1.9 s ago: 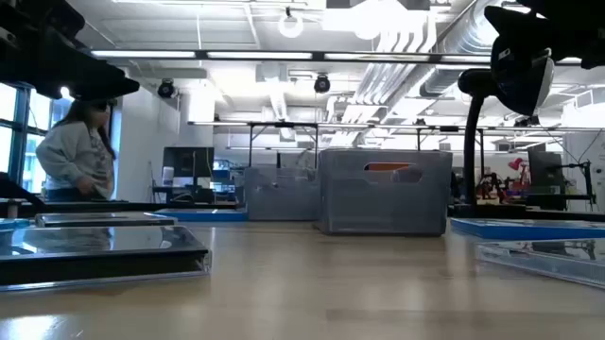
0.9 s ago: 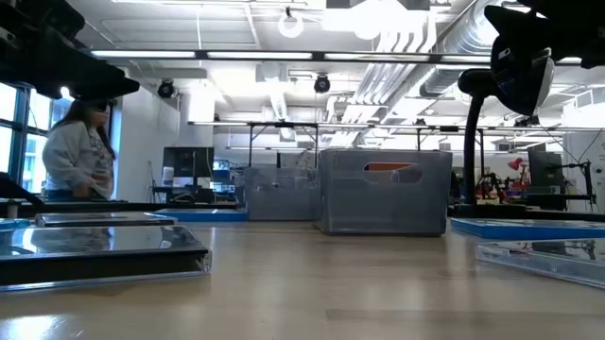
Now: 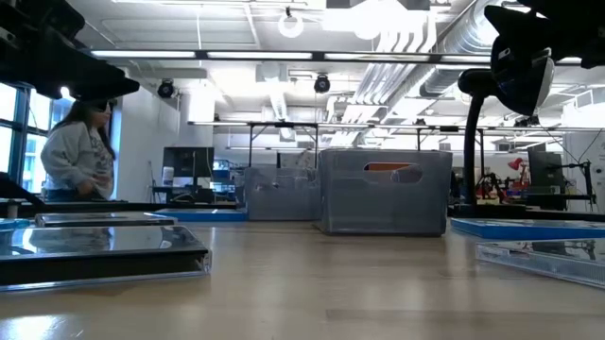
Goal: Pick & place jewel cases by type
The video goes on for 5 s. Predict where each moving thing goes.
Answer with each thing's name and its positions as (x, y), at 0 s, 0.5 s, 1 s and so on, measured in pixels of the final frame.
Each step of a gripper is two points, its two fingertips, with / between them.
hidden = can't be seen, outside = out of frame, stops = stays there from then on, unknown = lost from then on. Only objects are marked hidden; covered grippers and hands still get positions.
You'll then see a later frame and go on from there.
robot's left gripper: (137, 90)/(121, 81) (137, 90)/(121, 81) (139, 81)/(124, 70) (144, 83)/(131, 73) (143, 86)/(139, 75) (121, 123)/(120, 122) (122, 128)/(122, 127) (127, 129)/(132, 120) (109, 159)/(117, 152) (89, 177)/(99, 175) (87, 196)/(99, 194)
robot's right gripper: (510, 11)/(486, 30) (510, 11)/(487, 30) (510, 11)/(487, 30) (491, 29)/(474, 40) outside (470, 23)/(466, 35) (472, 16)/(466, 28) (389, 50)/(384, 60) (231, 122)/(243, 124) (141, 171)/(167, 176) (136, 196)/(163, 198)

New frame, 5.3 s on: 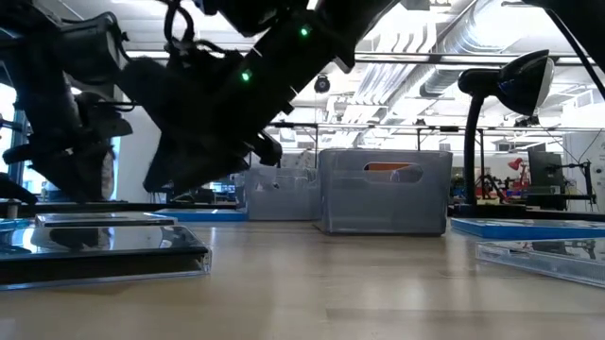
robot's left gripper: (88, 202)/(100, 200) (94, 207)/(105, 207) (88, 212)/(100, 210) (114, 205)/(125, 199) (82, 214)/(95, 212) (89, 224)/(102, 221) (80, 213)/(88, 208) (56, 217)/(66, 213) (43, 219)/(53, 218) (80, 197)/(89, 191) (73, 223)/(83, 216)
robot's right gripper: (140, 209)/(167, 209) (137, 227)/(166, 228) (125, 218)/(155, 221) (164, 259)/(189, 251) (117, 255)/(149, 254) (125, 269)/(156, 265) (140, 274)/(169, 268) stops

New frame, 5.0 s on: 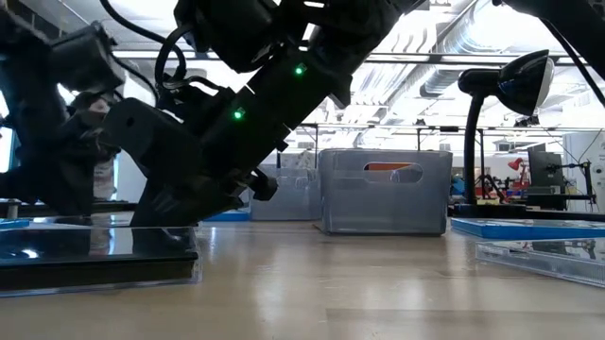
clear jewel case with black tray: (106, 223) (106, 223) (100, 210) (118, 185) (134, 166) (142, 172) (141, 171) (144, 171) (195, 130) (250, 95) (306, 93)
robot's left gripper: (73, 223)/(83, 216) (78, 220)/(88, 211) (78, 198)/(88, 188) (85, 183)/(97, 172) (126, 132)/(135, 119) (129, 176)/(138, 163) (130, 174)/(135, 168) (132, 171)/(133, 170) (179, 146)/(180, 144) (251, 81)/(252, 79) (325, 79)/(326, 78)
robot's right gripper: (138, 273)/(167, 267) (141, 274)/(169, 268) (149, 279)/(175, 272) (155, 279)/(181, 273) (155, 268)/(180, 261) (159, 264)/(183, 257) (154, 261)/(177, 250) (165, 237)/(187, 225) (287, 95)/(293, 88) outside outside

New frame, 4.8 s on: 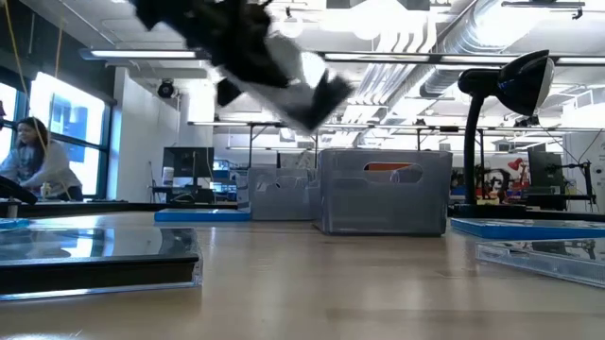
clear jewel case with black tray: (287, 79) (335, 113) (337, 122) (339, 131) (331, 161) (330, 176) stops
translucent gray plastic bin: (383, 192) (383, 192) (379, 192) (376, 192) (366, 192) (361, 192) stops
robot's left gripper: (292, 83)/(293, 81) (331, 119)/(331, 118) (332, 126)/(332, 125) (330, 134)/(330, 134) (324, 163)/(324, 161) (319, 168)/(322, 163) (303, 142)/(305, 140) (290, 83)/(292, 76) (257, 71)/(257, 61) (158, 116)/(145, 97) (150, 181)/(131, 162)
robot's right gripper: outside outside (395, 13)/(396, 17) (395, 16)/(396, 20) (395, 16)/(396, 20) (395, 16)/(396, 20) (397, 15)/(397, 21) (408, 57)/(407, 60) (392, 75)/(392, 80) (361, 84)/(358, 93) (346, 7)/(326, 32)

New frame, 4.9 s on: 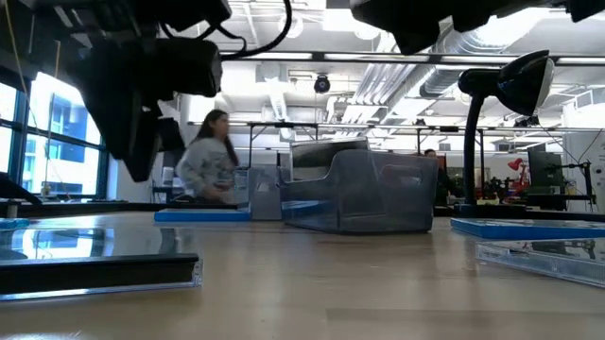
clear jewel case with black tray: (90, 261) (90, 261) (90, 261) (90, 261) (90, 261) (78, 252) (96, 245) (115, 238) (123, 235) stops
robot's left gripper: (133, 180)/(113, 159) (131, 195)/(107, 182) (85, 209)/(66, 207) (86, 208)/(69, 208) (113, 206)/(106, 204) (124, 205)/(118, 204) (111, 206)/(103, 203) (99, 207)/(101, 203) (74, 212)/(72, 211) (102, 215)/(102, 204) (87, 242)/(88, 231)
robot's right gripper: (363, 9)/(345, 31) outside/(86, 45) (35, 233)/(59, 214) (41, 191)/(53, 170) (76, 297)/(82, 251) outside/(69, 292) (184, 290)/(180, 257) (269, 221)/(267, 206) (234, 205)/(255, 206) (225, 240)/(254, 240) (216, 252)/(247, 252)

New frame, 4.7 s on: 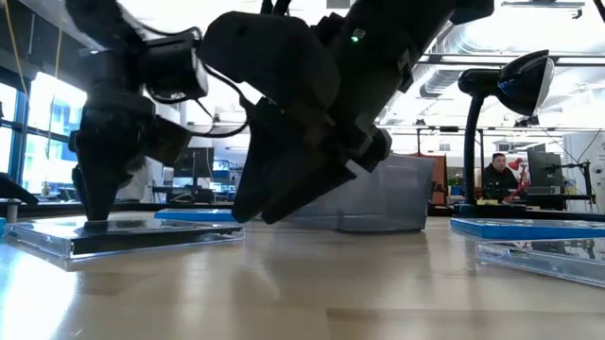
clear jewel case with black tray: (123, 235) (123, 235) (123, 235) (135, 238) (149, 239) (161, 239) (142, 244) (153, 246) (166, 232) (180, 219) (180, 226)
translucent gray plastic bin: (356, 192) (345, 192) (337, 192) stops
robot's left gripper: (82, 240)/(83, 230) (88, 242)/(90, 230) (89, 241)/(93, 229) (111, 234)/(117, 216) (128, 220)/(133, 196) (108, 219)/(112, 192) (75, 244)/(90, 228) (86, 262)/(104, 243) (108, 224)/(115, 204) (125, 180)/(132, 151) (126, 200)/(135, 176)
robot's right gripper: (219, 254)/(251, 252) (193, 209)/(225, 214) (172, 225)/(216, 238) (188, 283)/(225, 280) (244, 309)/(276, 299) (260, 323)/(289, 308) (261, 325)/(289, 309) (261, 324)/(288, 307) (277, 331)/(300, 310) outside/(316, 315) (292, 317)/(308, 290)

